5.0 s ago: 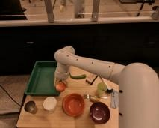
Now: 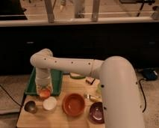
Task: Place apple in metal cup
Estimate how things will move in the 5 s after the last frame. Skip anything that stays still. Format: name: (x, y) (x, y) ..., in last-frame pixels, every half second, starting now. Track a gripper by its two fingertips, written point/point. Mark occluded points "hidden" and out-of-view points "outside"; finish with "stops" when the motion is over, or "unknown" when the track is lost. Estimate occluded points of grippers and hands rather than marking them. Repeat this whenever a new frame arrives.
red apple: (45, 93) (44, 94) (43, 94) (42, 94) (41, 95) (40, 95) (39, 95) (38, 96) (37, 96) (36, 96) (35, 97)
robot gripper: (39, 95)/(51, 93) (38, 95)/(50, 93) (37, 96)/(49, 94) (36, 96)/(48, 94) (35, 96)/(47, 94) (34, 97)/(46, 94) (33, 97)/(45, 95) (32, 98)/(44, 95) (31, 98)/(44, 95) (30, 98)/(43, 96) (29, 99)/(42, 96)

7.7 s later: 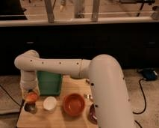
red apple: (32, 98) (30, 99) (29, 100) (28, 101) (29, 104) (30, 106) stops
robot gripper: (25, 100)/(38, 97) (24, 101)/(37, 98) (23, 102)/(36, 99) (21, 103)/(35, 100) (19, 104)/(37, 98) (17, 103)/(40, 97) (16, 102)/(41, 96) stops

